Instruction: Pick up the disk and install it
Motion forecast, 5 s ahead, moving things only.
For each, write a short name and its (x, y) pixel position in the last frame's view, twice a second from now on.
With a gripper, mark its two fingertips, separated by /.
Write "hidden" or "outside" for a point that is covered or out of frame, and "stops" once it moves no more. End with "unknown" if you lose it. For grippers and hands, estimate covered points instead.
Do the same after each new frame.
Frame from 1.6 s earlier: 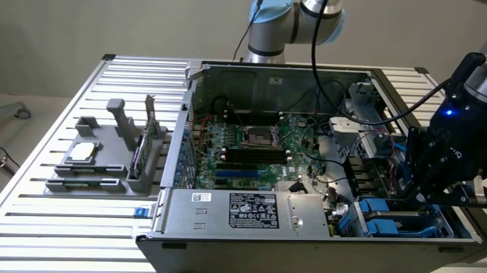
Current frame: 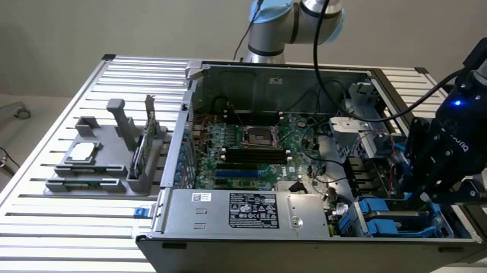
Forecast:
blue SATA cable: (409, 195) (409, 194) (410, 194) (410, 193) (410, 192) (411, 190) (411, 190) (411, 189) stops
gripper: (413, 204)/(406, 192) (415, 202)/(407, 189) (415, 201)/(407, 188) (414, 201)/(407, 188) (417, 199)/(409, 185) (421, 194)/(413, 180) (416, 192)/(408, 179) (406, 189)/(399, 175) (398, 178)/(391, 166) stops

